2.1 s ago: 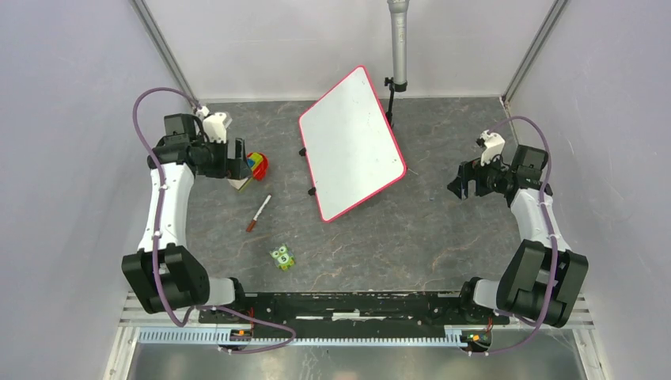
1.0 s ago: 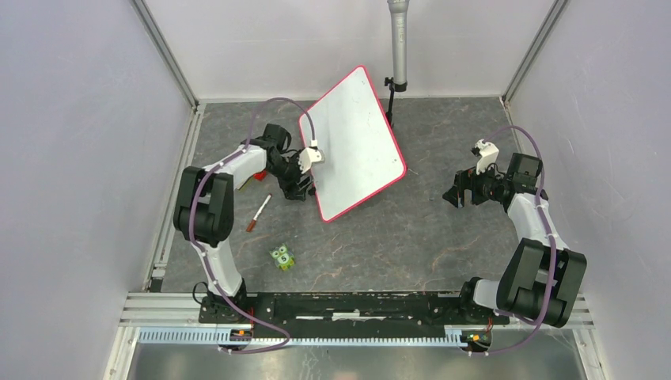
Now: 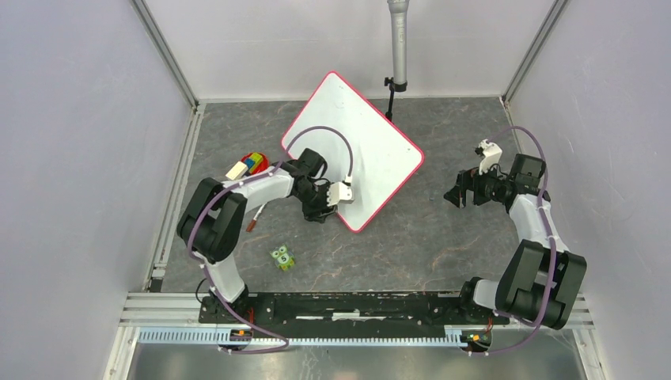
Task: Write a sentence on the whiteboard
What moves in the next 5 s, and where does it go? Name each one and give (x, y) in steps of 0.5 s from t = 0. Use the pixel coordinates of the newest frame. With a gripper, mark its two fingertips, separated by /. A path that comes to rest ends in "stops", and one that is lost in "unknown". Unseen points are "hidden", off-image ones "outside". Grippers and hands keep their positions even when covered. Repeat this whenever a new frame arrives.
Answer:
red-framed whiteboard: (350, 151) (354, 156) (358, 158) (359, 158) (359, 158) (359, 158) (359, 158) (359, 157) (359, 182) (359, 202) (361, 205)
robot's left gripper: (324, 210)/(324, 222) (356, 220)/(356, 230) (392, 210)/(395, 225) (380, 193)/(385, 213) (280, 132)/(305, 141) (258, 137)/(285, 142) (257, 144)/(285, 149) (258, 147)/(286, 152) (258, 147)/(286, 152) (257, 142)/(285, 146) (253, 141)/(282, 145)
robot's right gripper: (445, 195)/(466, 186) (463, 183)/(488, 176) (464, 189)/(490, 183) (436, 214)/(458, 203) (400, 224)/(417, 210) (390, 215)/(404, 207) (390, 212)/(400, 208) (391, 210)/(395, 208) (397, 226)/(401, 224) (409, 249)/(413, 247) (405, 257)/(412, 252)

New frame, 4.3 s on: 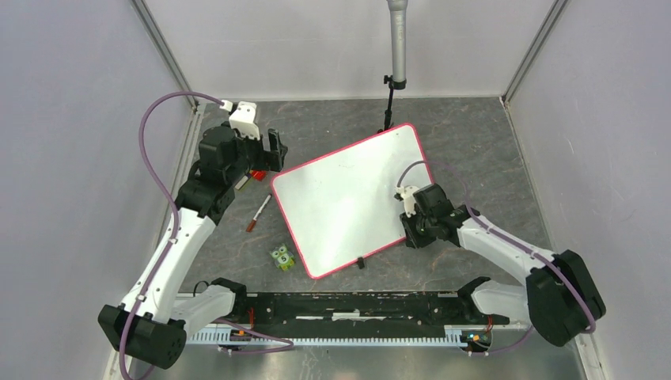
white marker pen: (260, 211) (260, 211) (260, 211) (260, 211) (260, 211) (251, 206) (244, 149) (302, 164) (343, 178) hidden hidden
red-brown marker cap: (251, 226) (251, 226) (251, 226) (251, 226) (251, 226) (243, 222) (234, 170) hidden hidden hidden hidden
robot's left gripper: (257, 141)/(285, 146) (257, 141)/(285, 146) (231, 143)/(260, 143) (237, 205)/(253, 208) (251, 215)/(261, 218) (252, 213)/(255, 214) (240, 160)/(240, 160) (302, 173)/(302, 173) (328, 183)/(328, 183) (337, 183)/(337, 183) (339, 185)/(339, 185)
robot's right gripper: (407, 243)/(410, 241) (408, 254)/(412, 252) (395, 263)/(413, 246) (398, 214)/(418, 187) (395, 191)/(414, 164) (393, 183)/(414, 161) (382, 167)/(400, 144) (367, 175)/(374, 151) (354, 185)/(358, 173) (345, 182)/(347, 176) (342, 183)/(343, 180)

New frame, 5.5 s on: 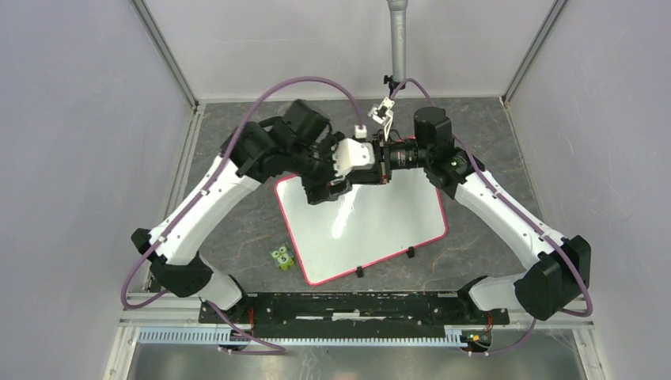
white marker pen: hidden (348, 183) (347, 184) (347, 186) (347, 186) (347, 187) (347, 186) (373, 162) (381, 172) (378, 180) (376, 188)
red-brown marker cap: hidden (326, 186) (326, 186) (328, 187) (328, 187) (328, 189) (329, 187) (292, 178) hidden hidden hidden
robot's left gripper: (332, 168)/(336, 196) (314, 173)/(319, 196) (328, 187)/(328, 192) (330, 190)/(330, 193) (331, 191)/(331, 194) (331, 193)/(331, 195) (331, 190)/(331, 193) (284, 180)/(286, 182) (228, 212)/(230, 213) (231, 224)/(233, 224) (232, 227)/(240, 229)
robot's right gripper: (346, 179)/(346, 178) (350, 180)/(351, 179) (347, 182)/(347, 181) (345, 191)/(345, 187) (344, 192)/(344, 184) (344, 190)/(344, 185) (347, 183)/(347, 182) (376, 161)/(377, 160) (384, 172)/(385, 170) (378, 188)/(378, 185) (378, 190)/(379, 188)

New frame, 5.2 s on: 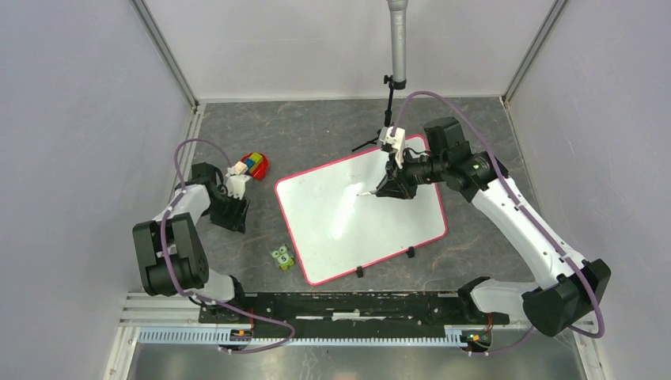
white marker pen: (374, 192) (363, 191) (354, 192) (354, 196) (354, 195) (332, 190) (318, 190) (311, 191) (306, 189) (306, 189) (310, 201)
robot's left gripper: (232, 227)/(244, 231) (225, 192)/(250, 202) (237, 172)/(264, 179) (251, 176)/(274, 183) (266, 183)/(285, 192) (277, 176)/(289, 181) (284, 183)/(288, 186) stops
robot's right gripper: (376, 192)/(377, 189) (366, 189)/(367, 187) (351, 192)/(351, 190) (354, 196)/(355, 193) (355, 195)/(355, 192) (334, 181)/(334, 179) (316, 188)/(317, 186) (310, 193)/(311, 191) (304, 188)/(305, 185) (303, 187)/(304, 185) (308, 198)/(309, 195)

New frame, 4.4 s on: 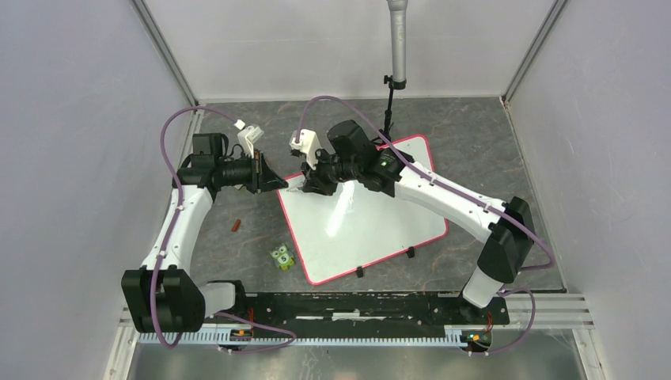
white marker pen: (305, 188) (309, 199) (312, 207) (311, 197) (311, 190) (308, 197) (309, 197) (309, 197) (311, 192) (312, 190) (312, 200)
robot's right gripper: (303, 187)/(304, 185) (307, 196)/(308, 193) (311, 208)/(312, 206) (310, 189)/(311, 186) (310, 190)/(311, 187) (307, 198)/(308, 195) (308, 198)/(308, 195) (310, 195)/(310, 193) (312, 186)/(313, 183) (310, 194)/(311, 191) (310, 202)/(310, 200)

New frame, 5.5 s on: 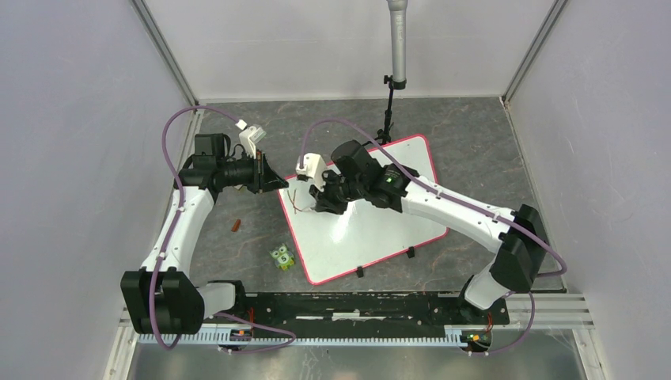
white marker pen: (317, 208) (318, 201) (316, 195) (317, 194) (320, 201) (322, 202) (316, 187) (316, 191) (321, 194) (325, 203) (325, 198)
robot's right gripper: (317, 206)/(318, 204) (314, 201)/(315, 198) (314, 196)/(314, 193) (318, 193)/(319, 190) (318, 199)/(319, 196) (320, 199)/(320, 196) (315, 187)/(316, 185) (315, 191)/(316, 188) (321, 194)/(322, 191) (324, 202)/(325, 200) (324, 200)/(324, 197)

